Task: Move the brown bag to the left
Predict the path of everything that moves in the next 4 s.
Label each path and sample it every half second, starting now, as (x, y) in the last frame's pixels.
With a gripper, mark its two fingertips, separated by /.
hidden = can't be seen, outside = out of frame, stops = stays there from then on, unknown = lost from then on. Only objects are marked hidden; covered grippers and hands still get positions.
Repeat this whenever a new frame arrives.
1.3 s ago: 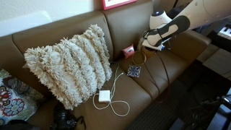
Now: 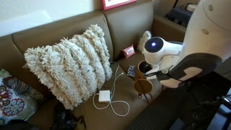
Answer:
brown woven bag: (143, 77) (142, 79) (144, 82) (145, 83) stops
gripper: (155, 68)/(153, 68) (153, 70)/(151, 70) (155, 70)/(151, 70) (162, 63)/(152, 64) (164, 61)/(151, 63) stops

